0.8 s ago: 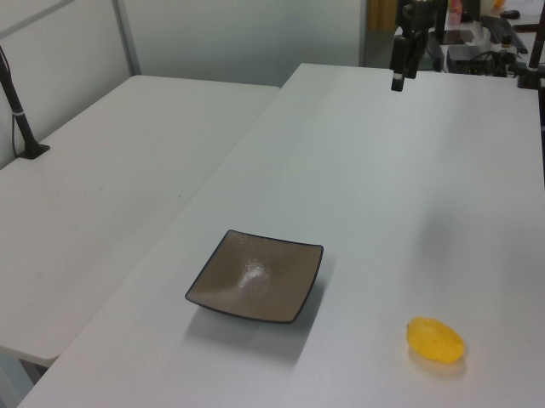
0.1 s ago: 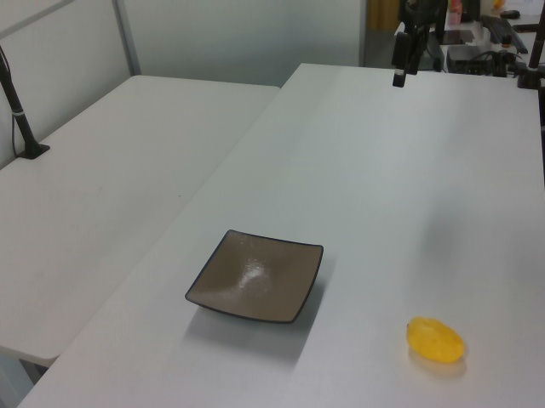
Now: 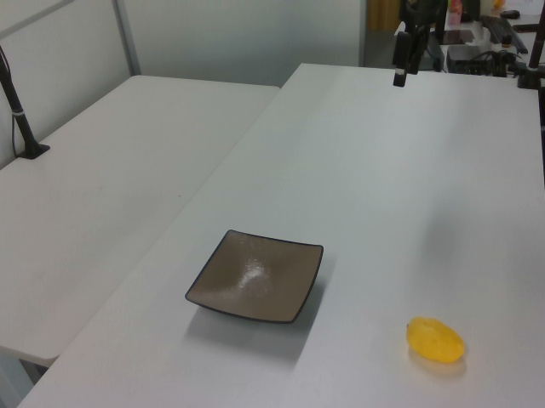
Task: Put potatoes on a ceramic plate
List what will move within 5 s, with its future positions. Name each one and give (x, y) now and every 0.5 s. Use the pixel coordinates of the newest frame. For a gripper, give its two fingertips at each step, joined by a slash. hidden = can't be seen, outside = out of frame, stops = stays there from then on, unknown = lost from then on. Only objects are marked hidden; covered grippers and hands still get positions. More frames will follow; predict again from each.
yellow potato: (435, 340) (435, 340) (435, 340) (435, 340) (435, 340) (435, 340) (434, 338) (410, 318) (348, 269) (303, 261) (269, 267)
gripper: (412, 76)/(400, 88) (417, 83)/(405, 95) (414, 114)/(408, 128) (420, 179)/(419, 198) (433, 248)/(419, 274) (441, 310)/(428, 341) (435, 330)/(426, 352) (416, 313)/(405, 333) (352, 263)/(337, 275) (293, 236)/(276, 243) (292, 230)/(266, 238)

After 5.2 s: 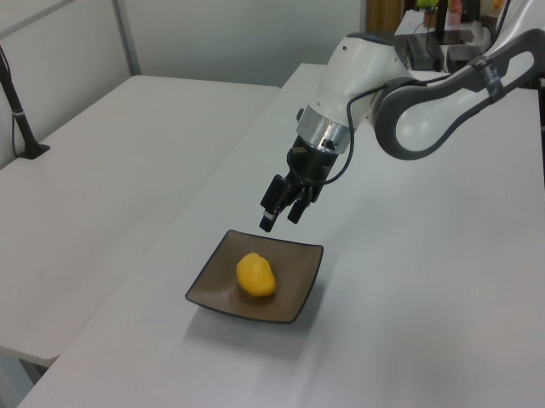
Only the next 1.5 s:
gripper: (291, 223)/(265, 231) (348, 188)/(331, 205) (400, 148)/(389, 170) (427, 97)/(413, 114)

